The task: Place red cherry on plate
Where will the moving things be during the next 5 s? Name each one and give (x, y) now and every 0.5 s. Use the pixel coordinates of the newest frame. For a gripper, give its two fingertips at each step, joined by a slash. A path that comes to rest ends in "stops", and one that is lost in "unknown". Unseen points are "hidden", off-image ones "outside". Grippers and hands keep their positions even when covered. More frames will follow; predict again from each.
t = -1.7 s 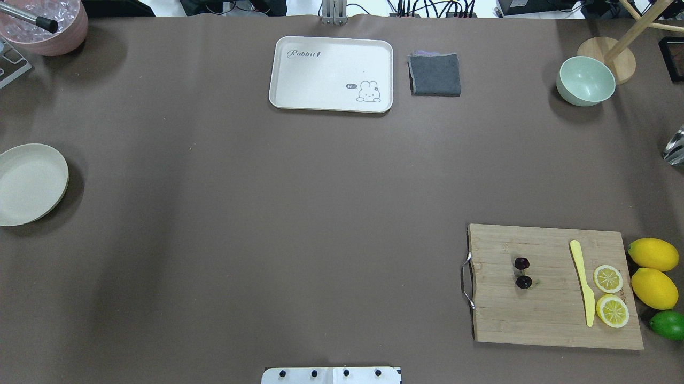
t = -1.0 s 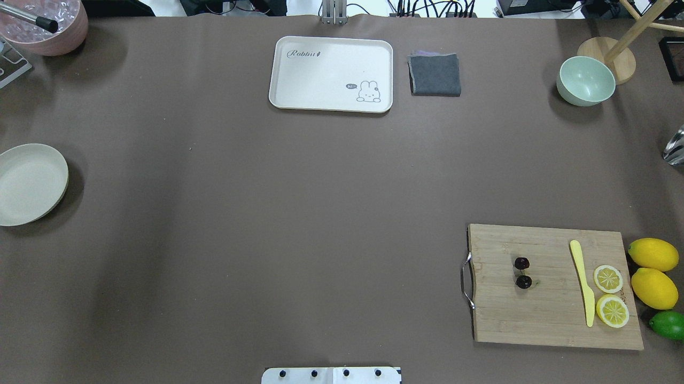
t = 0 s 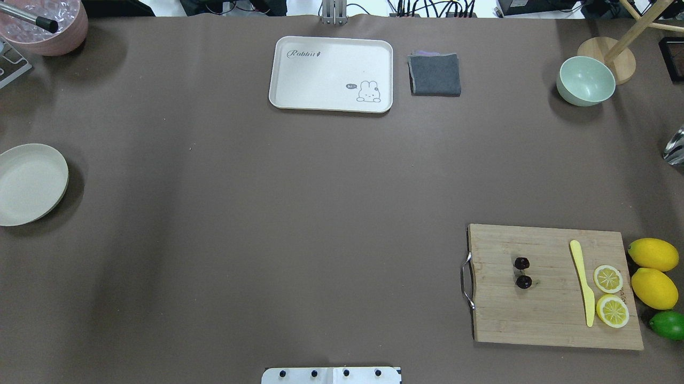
round cream plate: (24, 185) (24, 185) (24, 185) (24, 185) (24, 185) (24, 185) (24, 185) (24, 183) (27, 166) (30, 149) (67, 129)

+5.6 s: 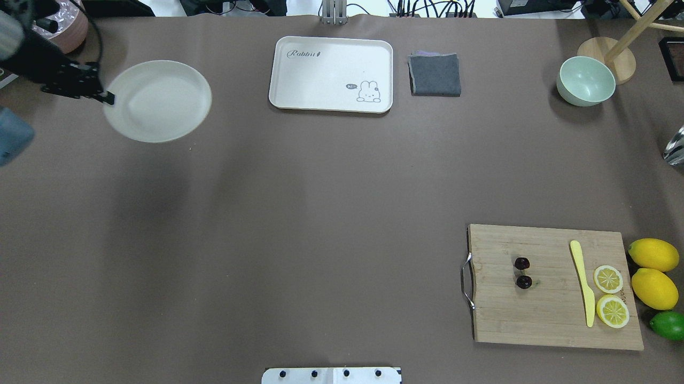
round cream plate: (157, 101) (277, 153) (335, 186) (336, 193) stops
robot's left gripper: (110, 101)/(112, 101) (246, 156)/(248, 156) (296, 193)/(298, 192) (289, 196)/(296, 195) (236, 160)/(269, 150) (173, 112)/(211, 108) (150, 99)/(190, 98) (145, 102)/(184, 101) stops
robot's right gripper: outside outside outside outside outside (595, 177)/(638, 186) (546, 226)/(589, 234) (518, 256)/(562, 262) (503, 253)/(543, 257) (500, 251)/(539, 256) (504, 258)/(541, 262)

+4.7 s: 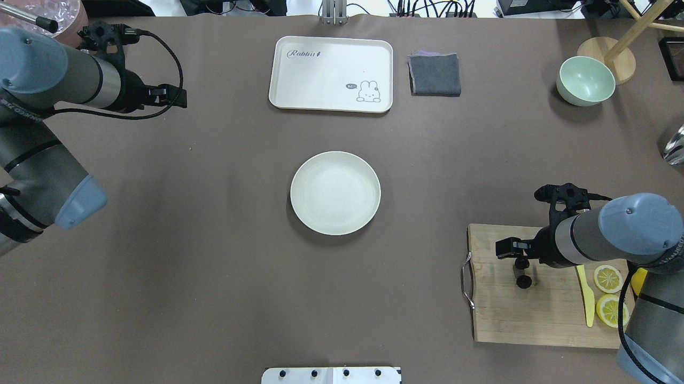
pair of dark red cherries: (523, 273) (523, 273) (520, 270) (509, 260) (442, 225) (374, 202) (337, 196) stops
robot's left gripper: (144, 104)/(184, 103) (145, 103)/(184, 103) (144, 102)/(183, 103) (143, 103)/(182, 103) (134, 103)/(174, 103) (122, 99)/(162, 99) (115, 96)/(155, 96) (111, 99)/(151, 98) (85, 100)/(126, 99) outside/(28, 74) outside
robot's right gripper: (501, 254)/(539, 258) (506, 261)/(542, 265) (513, 265)/(526, 266) (510, 252)/(520, 254) (431, 212)/(441, 214) (351, 178)/(361, 179) (333, 190)/(342, 191) (321, 190)/(347, 192) (352, 158)/(396, 163) (516, 130)/(562, 129) outside

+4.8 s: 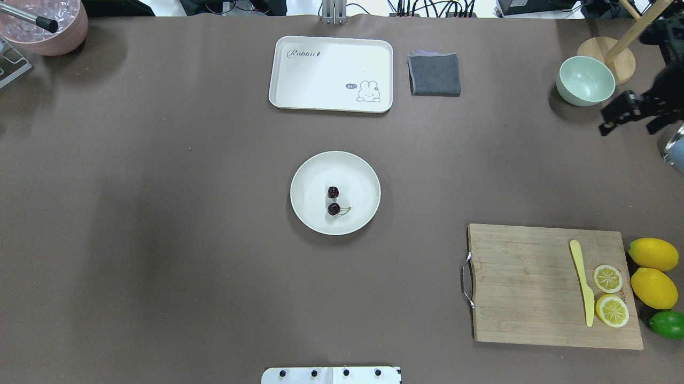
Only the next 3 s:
robot's right gripper: (603, 131)/(649, 129) outside outside outside outside stops

